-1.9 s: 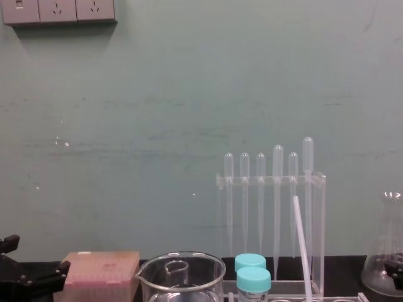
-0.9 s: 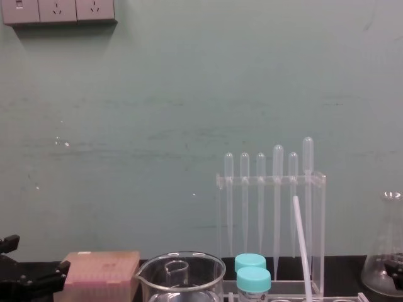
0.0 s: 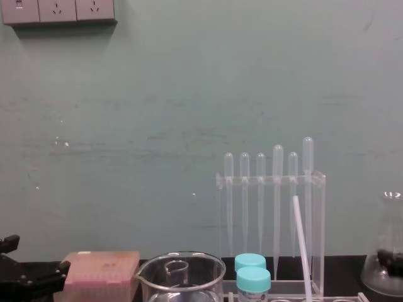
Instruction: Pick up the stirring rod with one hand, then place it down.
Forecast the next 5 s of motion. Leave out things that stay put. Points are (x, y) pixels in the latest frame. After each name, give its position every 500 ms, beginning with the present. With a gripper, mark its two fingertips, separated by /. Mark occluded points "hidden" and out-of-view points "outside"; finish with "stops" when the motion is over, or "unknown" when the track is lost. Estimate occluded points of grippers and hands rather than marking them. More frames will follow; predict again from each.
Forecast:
white stirring rod: (307, 288) (307, 288) (307, 288) (307, 288) (307, 288) (307, 288) (304, 288) (301, 283) (301, 270) (307, 229) (319, 159)
right gripper: (380, 257)/(390, 270) (345, 220)/(377, 233) (312, 219)/(339, 244) (287, 221)/(312, 244) (285, 223)/(306, 243) (283, 224)/(299, 241) (288, 228)/(295, 235) (291, 227)/(293, 229) (291, 219)/(294, 219) (301, 183)/(303, 182) (318, 116)/(320, 117)

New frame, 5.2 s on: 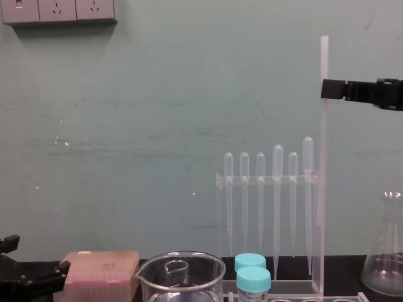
white stirring rod: (323, 131) (324, 132) (323, 137) (323, 139) (324, 142) (324, 145) (323, 148) (317, 180) (308, 216) (302, 233) (302, 256)
right gripper: (324, 89)/(327, 91) (326, 90)/(328, 92) (324, 94)/(327, 96) (324, 97)/(327, 98) (325, 99)/(328, 101) (325, 102)/(327, 104) (323, 105)/(326, 106) (315, 137)/(317, 138) (305, 170)/(307, 169) (297, 186)/(300, 184) (294, 208)/(297, 206)

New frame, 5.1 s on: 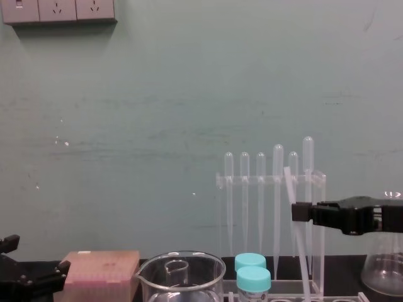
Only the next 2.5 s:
white stirring rod: (302, 260) (304, 277) (302, 279) (294, 285) stops
right gripper: (294, 213)/(297, 211) (294, 230)/(297, 227) (292, 231)/(297, 228) (288, 231)/(302, 223) (317, 234)/(339, 229) (390, 283)/(402, 286)

